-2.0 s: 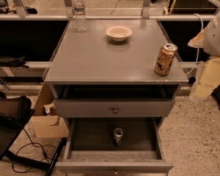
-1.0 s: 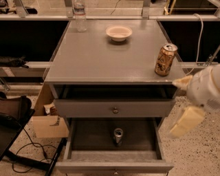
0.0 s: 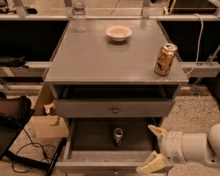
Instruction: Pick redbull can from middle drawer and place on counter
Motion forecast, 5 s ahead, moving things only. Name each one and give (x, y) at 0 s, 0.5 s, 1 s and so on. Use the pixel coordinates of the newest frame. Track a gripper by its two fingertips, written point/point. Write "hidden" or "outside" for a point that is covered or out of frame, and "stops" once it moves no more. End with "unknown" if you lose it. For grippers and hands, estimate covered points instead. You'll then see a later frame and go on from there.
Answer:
robot gripper with yellow fingers: (148, 126)/(137, 170) (146, 126)/(135, 169) (141, 124)/(131, 164) (134, 123)/(126, 160) (126, 123)/(120, 157) (120, 121)/(114, 153) (117, 119)/(110, 150) (113, 124)/(108, 145) (112, 128)/(110, 139) (112, 129)/(111, 138) (112, 126)/(111, 134)

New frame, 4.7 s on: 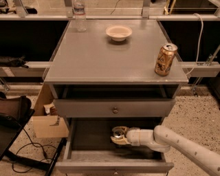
silver and blue Red Bull can: (118, 139) (120, 134) (121, 129) (123, 119) (119, 96) (112, 74) (107, 53) (107, 39) (111, 44) (112, 48) (112, 47)
orange soda can: (166, 59) (166, 59) (166, 59) (166, 59) (166, 59) (166, 59) (166, 59) (166, 59) (166, 58) hidden (147, 51)
robot gripper with yellow fingers: (112, 130)/(111, 138) (113, 124)/(111, 133) (113, 118)/(111, 128) (113, 106)/(111, 117) (108, 82)/(104, 93) (102, 59)/(97, 69) (99, 37)/(93, 45) (101, 24)/(95, 30) (105, 29)/(100, 34) (107, 33)/(102, 38) (106, 33)/(101, 38)

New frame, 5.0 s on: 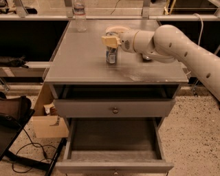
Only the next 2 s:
orange soda can: (147, 51) (147, 51) (151, 51) (157, 50) (163, 49)
robot gripper with yellow fingers: (106, 33)/(101, 38) (106, 32)/(101, 40) (107, 30)/(102, 39) (108, 28)/(103, 37) (110, 26)/(104, 35)

